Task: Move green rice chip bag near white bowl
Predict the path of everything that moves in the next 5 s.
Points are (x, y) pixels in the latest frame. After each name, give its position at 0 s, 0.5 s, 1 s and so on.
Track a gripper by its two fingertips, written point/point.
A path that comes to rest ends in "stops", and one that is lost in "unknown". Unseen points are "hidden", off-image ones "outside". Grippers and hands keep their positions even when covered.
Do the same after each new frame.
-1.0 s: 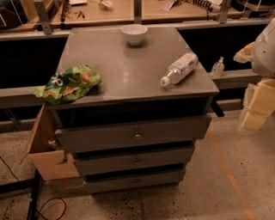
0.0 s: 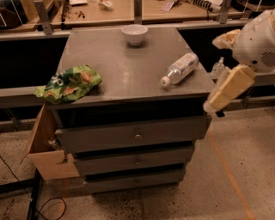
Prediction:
green rice chip bag: (69, 85) (69, 85) (69, 85) (69, 85) (69, 85) (69, 85) (69, 85) (69, 85) (69, 85) (68, 81) (70, 72)
robot gripper: (207, 109)/(214, 42) (155, 94)/(174, 38) (102, 85)/(135, 41) (96, 81)/(134, 37) (89, 82)/(129, 41) (82, 87)/(122, 48) (75, 91)/(116, 56) (75, 90)/(111, 61) (75, 89)/(106, 65) (79, 83)/(94, 71) (82, 73)/(94, 64)

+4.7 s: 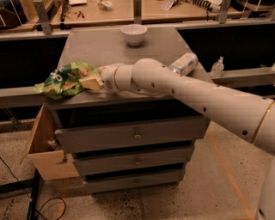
green rice chip bag: (68, 80) (72, 69) (73, 64) (81, 60) (107, 54) (112, 51) (117, 48) (124, 46) (128, 47) (131, 49) (131, 49)
robot gripper: (80, 82)/(93, 71) (83, 68)/(95, 60) (83, 63)/(94, 56) (89, 60)/(101, 54) (113, 54)/(124, 49) (118, 51)/(129, 46) (123, 48)/(134, 43) (128, 46)/(140, 42) (130, 46)/(149, 40) (125, 48)/(161, 37) (130, 48)/(179, 30)

